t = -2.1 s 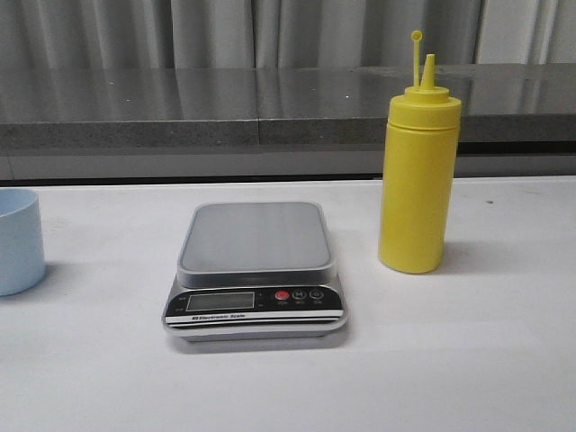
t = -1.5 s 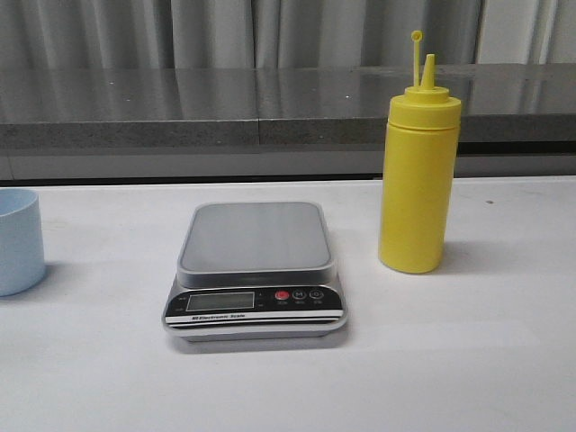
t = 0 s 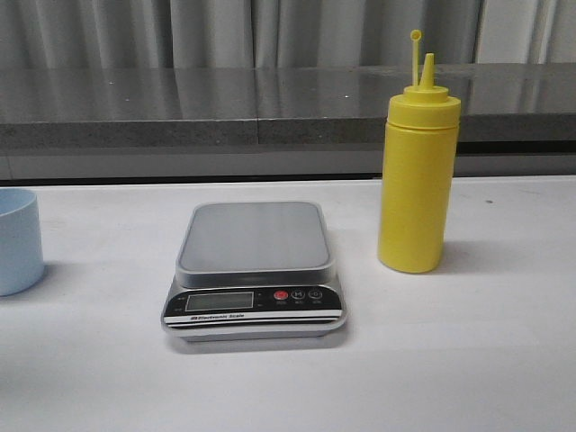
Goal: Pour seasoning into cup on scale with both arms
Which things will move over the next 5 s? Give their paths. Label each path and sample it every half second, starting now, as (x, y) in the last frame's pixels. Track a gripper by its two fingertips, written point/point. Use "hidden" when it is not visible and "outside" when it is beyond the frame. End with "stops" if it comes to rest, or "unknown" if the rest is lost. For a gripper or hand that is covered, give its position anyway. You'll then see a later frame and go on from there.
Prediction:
light blue cup: (5, 241) (5, 241) (5, 241) (6, 240) (13, 226) (31, 167) (143, 104) (241, 151) (249, 178) (249, 188) (253, 189)
robot's left gripper: outside outside outside outside outside outside (104, 86)/(107, 86) (225, 140)/(228, 140) (226, 165)/(229, 164) (228, 174)/(230, 174) (210, 187)/(243, 187)

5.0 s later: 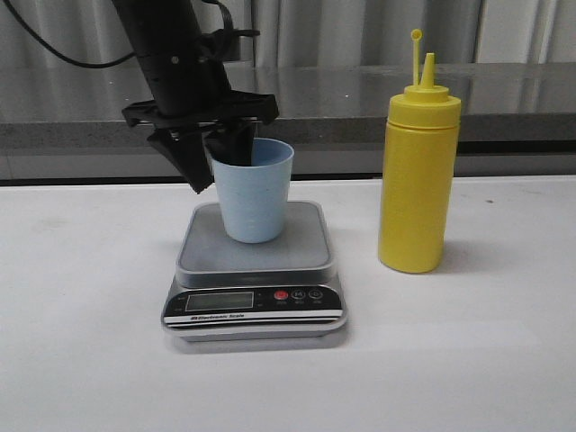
robot's left gripper: (210, 187)/(243, 187) (200, 118)/(243, 116) outside outside outside stops
robot's right gripper: outside outside outside outside outside outside outside outside outside outside (547, 102)/(570, 99)

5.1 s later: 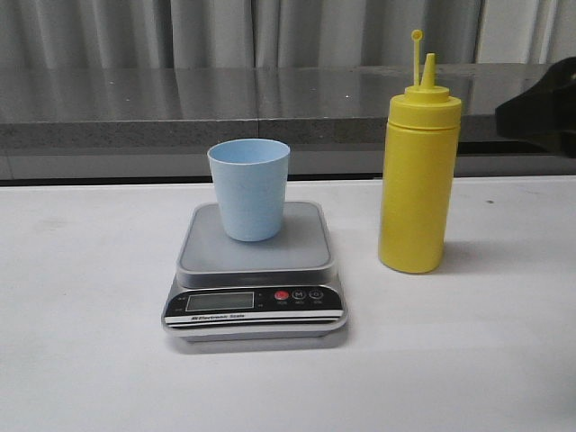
yellow squeeze bottle: (419, 177) (419, 177) (419, 177) (419, 177) (419, 177) (416, 148) (410, 122) (403, 104) (393, 104) (377, 107) (366, 102)
robot's right gripper: (526, 115)/(574, 108) (472, 172)/(541, 158) (428, 187)/(489, 171) (399, 177)/(455, 163) (386, 180)/(440, 169) (385, 180)/(429, 169) (384, 120)/(427, 97) (379, 126)/(408, 90) (368, 128)/(382, 82) (367, 132)/(365, 84) (363, 125)/(347, 77)

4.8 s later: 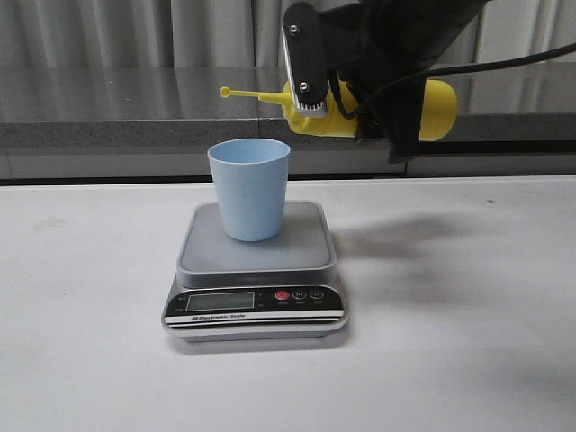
yellow squeeze bottle: (367, 109) (365, 93) (361, 84) (360, 80) (377, 61) (422, 69) (456, 99) (447, 129) (428, 156) (415, 178) (422, 177)
robot's right gripper: (361, 133)/(350, 85) (368, 114)/(346, 67) (363, 103)/(337, 57) (359, 104)/(340, 55) (355, 99)/(359, 48) (388, 59)/(426, 30) (436, 118)/(486, 105) (419, 136)/(467, 122) (391, 179)/(434, 164) (384, 187)/(426, 172) (377, 188)/(429, 169)

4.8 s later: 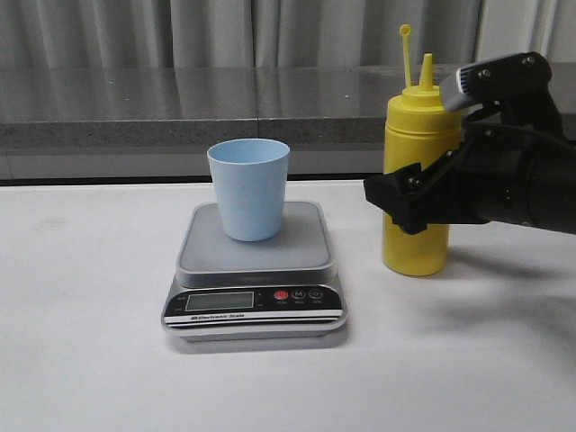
robot's right gripper: (378, 189)/(429, 170) (383, 185)/(435, 167) (409, 205)/(464, 189) (461, 185)/(526, 172) (574, 90)/outside outside outside stops

